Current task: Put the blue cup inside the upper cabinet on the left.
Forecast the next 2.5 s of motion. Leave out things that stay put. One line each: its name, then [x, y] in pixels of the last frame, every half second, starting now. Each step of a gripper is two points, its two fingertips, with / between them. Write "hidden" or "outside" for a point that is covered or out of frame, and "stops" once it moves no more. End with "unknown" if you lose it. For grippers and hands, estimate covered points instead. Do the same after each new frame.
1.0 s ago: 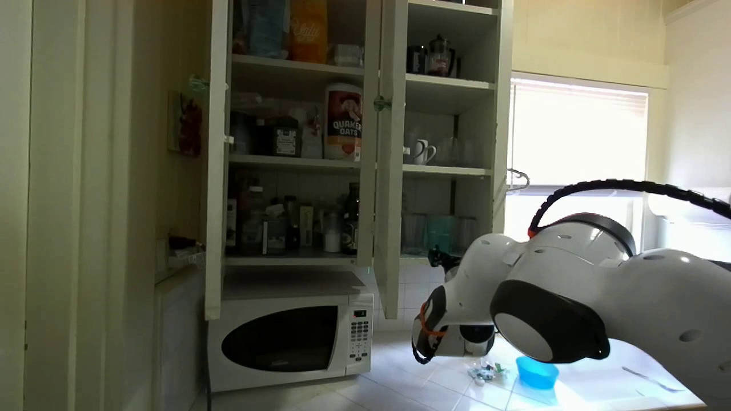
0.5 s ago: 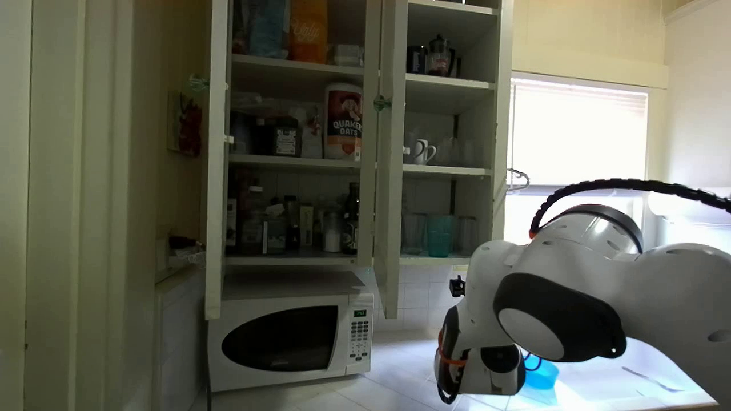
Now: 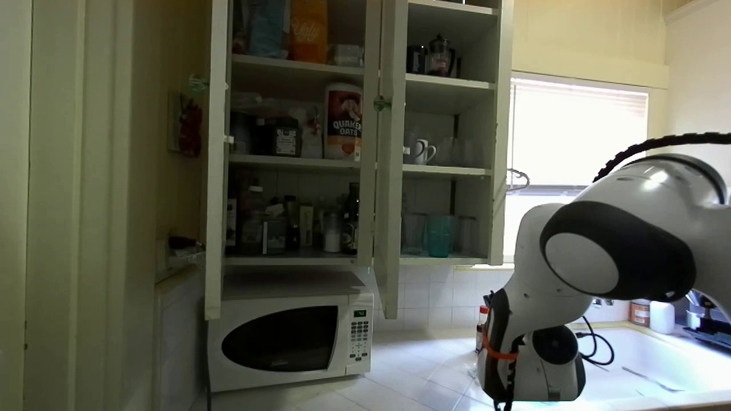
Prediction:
gripper: [523, 287]/[492, 294] [538, 271]/[512, 288] [522, 280]/[504, 302] [512, 295]/[503, 319] [523, 293]/[524, 319] [539, 283]/[541, 310]

